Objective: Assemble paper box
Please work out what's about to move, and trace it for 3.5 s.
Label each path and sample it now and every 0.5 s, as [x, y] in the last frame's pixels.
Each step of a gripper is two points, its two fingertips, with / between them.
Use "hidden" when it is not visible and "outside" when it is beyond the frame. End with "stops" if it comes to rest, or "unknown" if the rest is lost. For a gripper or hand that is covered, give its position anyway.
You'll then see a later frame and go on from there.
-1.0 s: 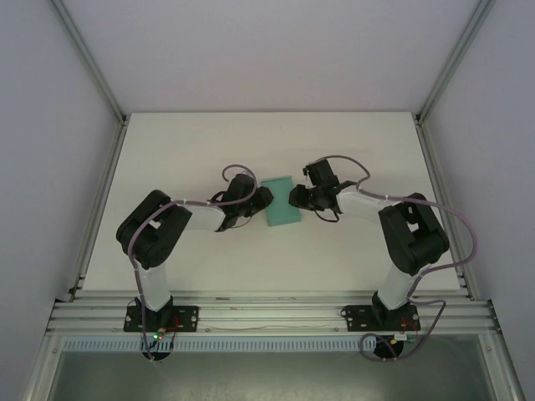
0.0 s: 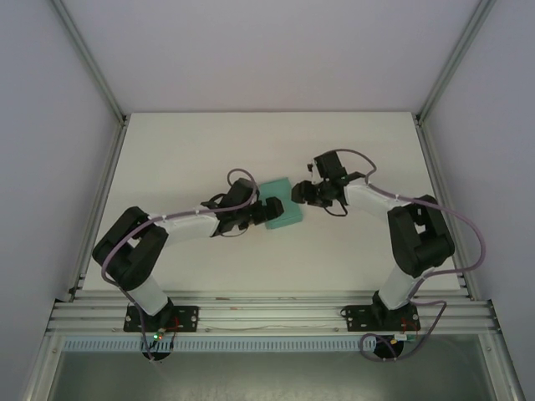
teal paper box: [279, 203] [278, 201] [274, 197] [277, 193] stops
robot's left gripper: [260, 217]/[283, 211] [275, 229]/[288, 225] [284, 222]/[291, 220] [284, 218]/[298, 214] [267, 214]/[290, 208] [191, 177]/[217, 166] [146, 199]/[174, 190] [153, 191]/[182, 187]
robot's right gripper: [290, 198]/[302, 197] [289, 207]/[296, 206] [288, 193]/[293, 192] [291, 192]/[299, 190] [290, 180]/[303, 177] [312, 173]/[338, 168] [364, 192]/[393, 196] [360, 183]/[388, 185]

